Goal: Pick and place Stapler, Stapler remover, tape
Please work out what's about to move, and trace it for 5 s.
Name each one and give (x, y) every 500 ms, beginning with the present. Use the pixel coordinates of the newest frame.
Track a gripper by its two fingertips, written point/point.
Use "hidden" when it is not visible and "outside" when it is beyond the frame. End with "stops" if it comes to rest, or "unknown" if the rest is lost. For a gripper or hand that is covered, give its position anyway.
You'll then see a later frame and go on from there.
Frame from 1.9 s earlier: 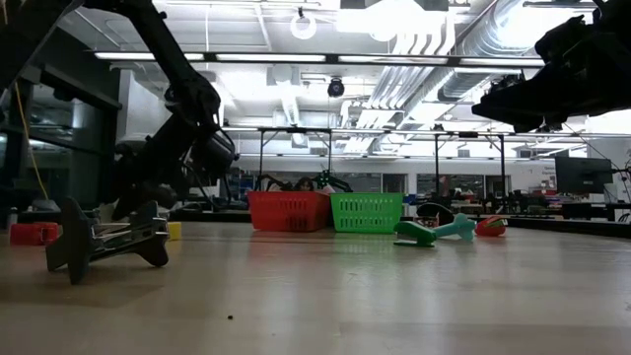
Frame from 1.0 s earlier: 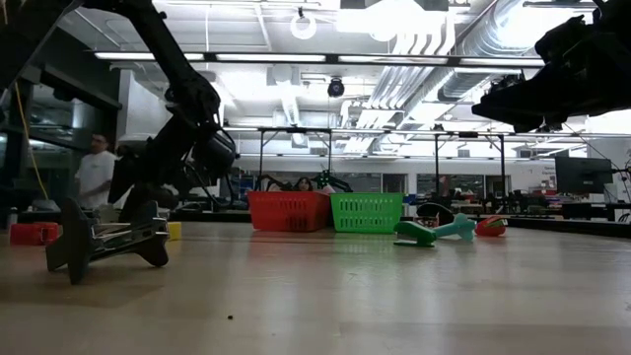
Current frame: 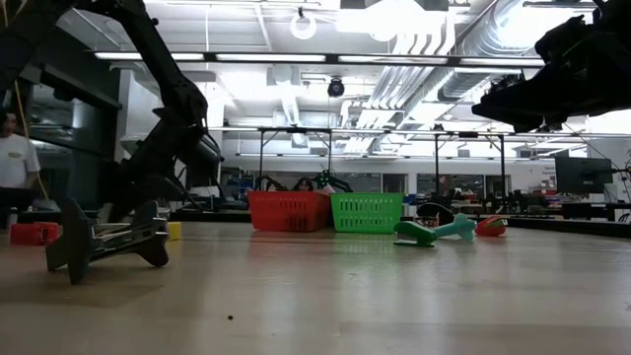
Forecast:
small grey-white stapler: (107, 214) (135, 206) (231, 177) (324, 154) (335, 173) (346, 192) hidden hidden hidden hidden hidden
robot's left gripper: (103, 217)/(111, 222) (129, 219)/(135, 221) (226, 179)/(232, 182) (329, 151)/(335, 150) (347, 183)/(354, 182) (347, 195)/(359, 192) (348, 196)/(363, 192) (349, 196)/(361, 193) (352, 186)/(370, 181) (306, 159)/(318, 159) (252, 140)/(265, 151)

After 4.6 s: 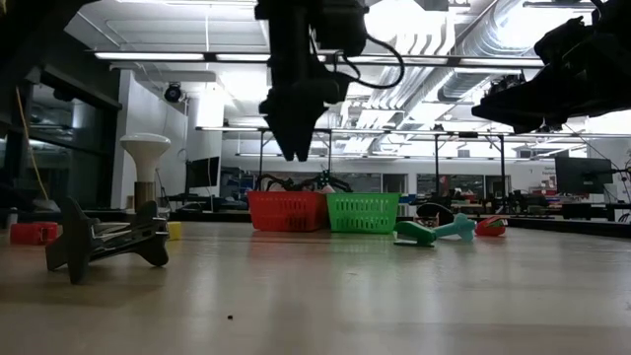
red tape dispenser: (35, 234) (35, 234) (35, 234) (35, 234) (35, 234) (35, 234) (35, 234) (35, 234) (29, 234) (29, 233) (91, 215)
robot's left gripper: (289, 159)/(300, 160) (244, 133)/(257, 146) (190, 122)/(205, 138) (45, 131)/(62, 154) (42, 178)/outside (43, 212)/outside (73, 218)/(2, 237) (68, 231)/outside (57, 241)/(13, 253) (36, 249)/(17, 254) (94, 220)/(81, 226)

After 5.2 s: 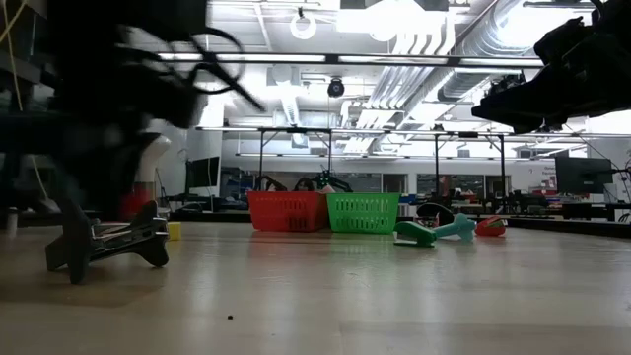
red tape dispenser: (131, 204) (200, 187) (269, 170) hidden hidden hidden hidden hidden hidden hidden hidden
robot's left gripper: (125, 206)/(117, 213) (225, 181)/(226, 185) (278, 170)/(284, 171) (278, 190)/(285, 189) (273, 201)/(280, 200) (272, 201)/(280, 200) (263, 202)/(284, 200) (251, 162)/(270, 163) (193, 146)/(220, 155) (154, 171)/(195, 171) (143, 216)/(187, 213)

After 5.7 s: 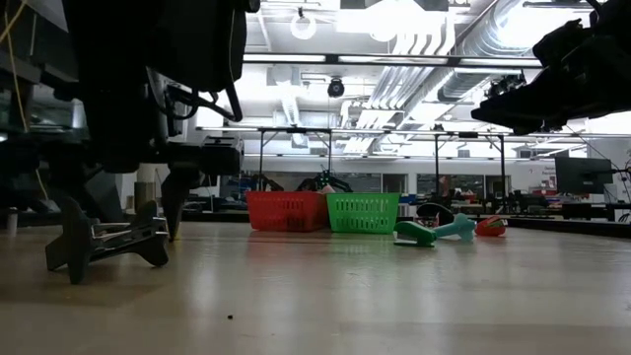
yellow tape dispenser: (173, 231) (173, 231) (173, 231) (169, 231) (168, 229) (175, 221) (232, 190) (259, 184) (268, 185) hidden hidden
robot's left gripper: (133, 239)/(178, 238) (143, 236)/(187, 234) (149, 237)/(191, 236) (148, 237)/(187, 237) (159, 237)/(176, 237) (167, 231)/(179, 231) (233, 190)/(242, 191) (270, 168)/(278, 170) (271, 191)/(279, 192) (272, 196)/(285, 198) (266, 191)/(290, 196)

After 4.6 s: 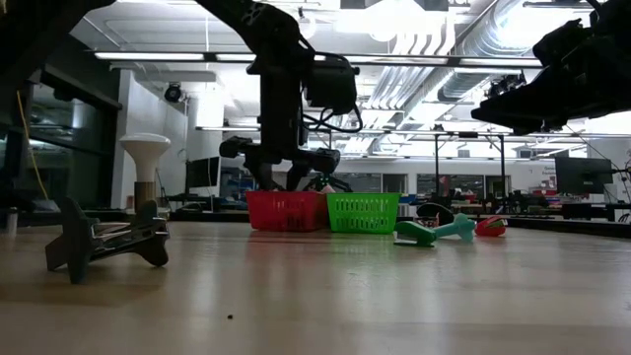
robot's left gripper: (271, 197)/(287, 200) (263, 184)/(287, 189) (244, 160)/(259, 166) (174, 138)/(165, 147) (122, 192)/(94, 208) (89, 209)/(36, 226) (44, 179)/outside (64, 243)/outside (73, 265)/outside (101, 265)/(20, 307) (97, 285)/outside

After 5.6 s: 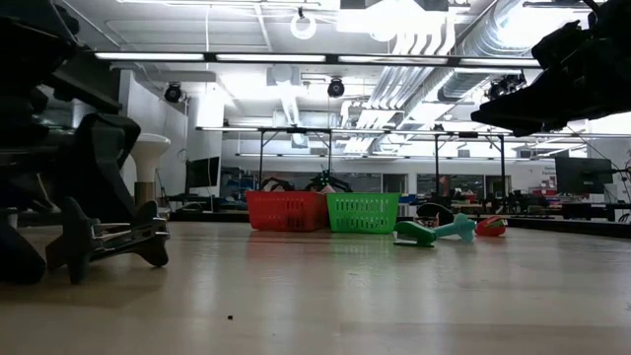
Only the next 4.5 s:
black staple remover: (107, 241) (140, 239) (173, 237) (324, 174) (345, 156) (351, 163) (354, 167) (362, 175) hidden hidden
robot's left gripper: (118, 275)/(8, 335) (128, 285)/(40, 328) (167, 275)/(149, 284) (325, 181)/(327, 187) (347, 160)/(351, 166) (350, 167)/(352, 173) (360, 179)/(362, 184) stops

